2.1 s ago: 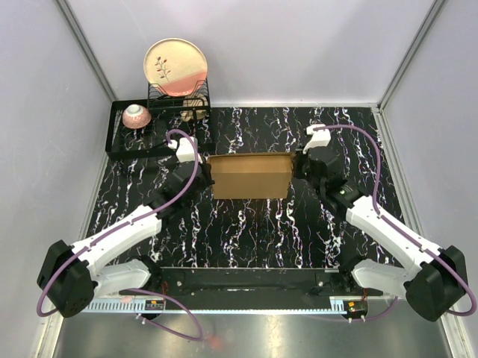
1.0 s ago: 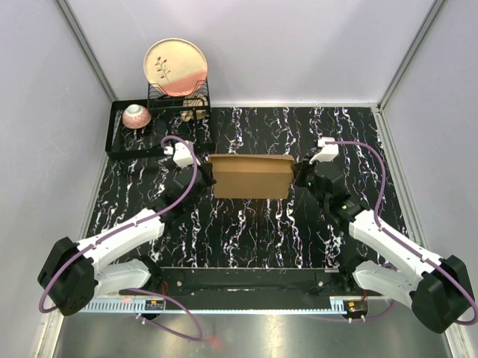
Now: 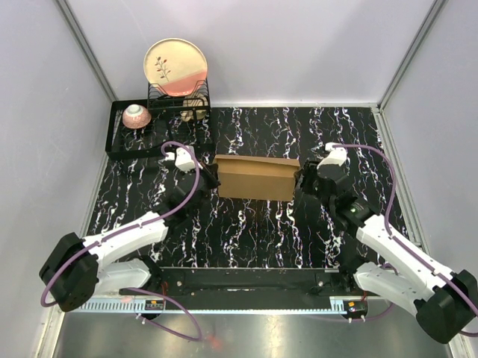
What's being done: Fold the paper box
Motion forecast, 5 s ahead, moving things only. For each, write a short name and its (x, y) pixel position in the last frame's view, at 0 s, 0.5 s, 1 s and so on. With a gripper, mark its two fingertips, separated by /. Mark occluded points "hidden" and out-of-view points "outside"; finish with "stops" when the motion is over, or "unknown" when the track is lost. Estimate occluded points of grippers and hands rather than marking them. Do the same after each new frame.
brown cardboard box: (257, 178) (258, 179) (259, 178) (260, 178) (263, 178) (264, 179) (266, 180) stops
robot's left gripper: (216, 168)/(216, 168) (217, 168)/(217, 168) (219, 169)/(219, 169) (220, 169)/(220, 169) (223, 170)/(223, 170) (223, 172)/(224, 171) (219, 179)/(224, 179) (223, 173)/(227, 173) (221, 174)/(227, 173) (218, 176)/(227, 174) (214, 178)/(226, 176)
robot's right gripper: (297, 173)/(309, 175) (301, 174)/(312, 174) (302, 166)/(303, 166) (303, 167)/(303, 167) (304, 171)/(308, 172) (308, 163)/(323, 165) (302, 154)/(317, 155) (292, 155)/(306, 155) (285, 155)/(299, 155) (280, 158)/(294, 157) (276, 158)/(290, 157)

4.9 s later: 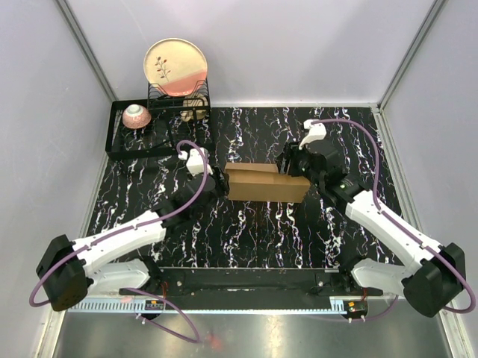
robot's left gripper: (214, 178)/(226, 176) (215, 175)/(228, 173) (213, 174)/(229, 173) (209, 176)/(227, 176) (213, 171)/(233, 172) (214, 169)/(238, 170) (212, 163)/(231, 164) (216, 165)/(231, 166) (219, 166)/(231, 168) (224, 165)/(232, 166) (227, 162)/(232, 163)
robot's right gripper: (276, 158)/(290, 157) (275, 157)/(290, 155) (276, 147)/(292, 145) (277, 141)/(294, 140) stops

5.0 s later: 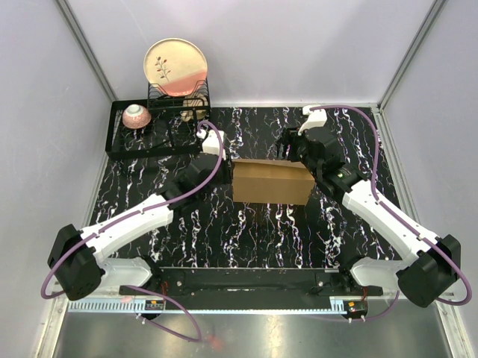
robot's left gripper: (227, 162)/(233, 163) (231, 164)/(231, 164) (233, 163)/(233, 163) (233, 165)/(233, 165) (234, 167)/(234, 167) (235, 169)/(235, 169) (232, 171)/(236, 171) (215, 179)/(230, 180) (202, 179)/(219, 180) (217, 158)/(219, 158) (236, 156)/(237, 156)
robot's right gripper: (277, 141)/(294, 140) (277, 142)/(294, 140) (278, 144)/(294, 143) (278, 144)/(294, 143) (279, 149)/(296, 147) (278, 155)/(293, 155) (278, 162)/(292, 162) stops

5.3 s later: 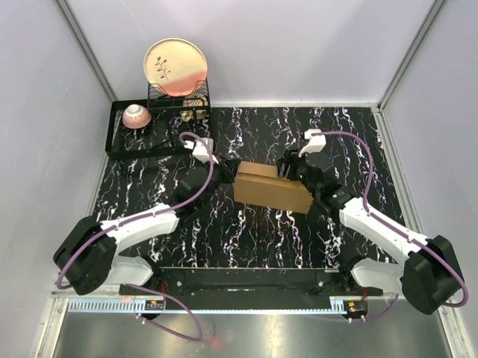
brown cardboard box: (273, 187) (275, 188) (275, 188) (274, 189) (274, 190) (275, 190) (276, 190) (275, 192) (275, 195) stops
robot's left gripper: (239, 160)/(239, 160) (239, 161)/(239, 161) (236, 161)/(237, 161) (235, 163)/(236, 162) (235, 163)/(236, 163) (236, 165)/(236, 165) (236, 165)/(237, 165) (226, 171)/(239, 169) (219, 178)/(231, 175) (212, 183)/(225, 180) (202, 179)/(217, 176)
robot's right gripper: (277, 160)/(292, 159) (279, 163)/(296, 162) (300, 157)/(323, 163) (309, 174)/(329, 184) (309, 177)/(321, 186) (312, 180)/(320, 189) (316, 178)/(320, 187) (317, 178)/(320, 187) (316, 178)/(319, 185) (315, 177)/(318, 183) (316, 178)/(323, 188)

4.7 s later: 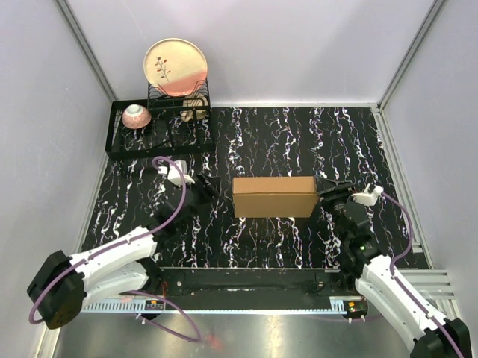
brown cardboard box: (275, 197) (274, 198) (275, 197) (270, 195) (265, 198) (264, 199) (261, 196) (257, 204) (256, 209) (261, 207) (261, 199)
robot's left gripper: (205, 181)/(219, 177) (204, 172)/(219, 168) (214, 176)/(229, 174) (225, 183)/(239, 182) (222, 188)/(222, 188) (221, 196)/(221, 196) (207, 202)/(211, 202) (224, 220)/(229, 222) (204, 215)/(215, 212) (212, 222)/(225, 217) (223, 198)/(234, 194)
robot's right gripper: (316, 177)/(320, 186) (317, 181)/(327, 191) (317, 186)/(326, 196) (311, 182)/(320, 190) (307, 193)/(310, 196) (306, 196)/(308, 198) (302, 198)/(305, 200) (302, 216)/(310, 223) (300, 201)/(312, 210) (287, 186)/(301, 192) (287, 187)/(299, 193)

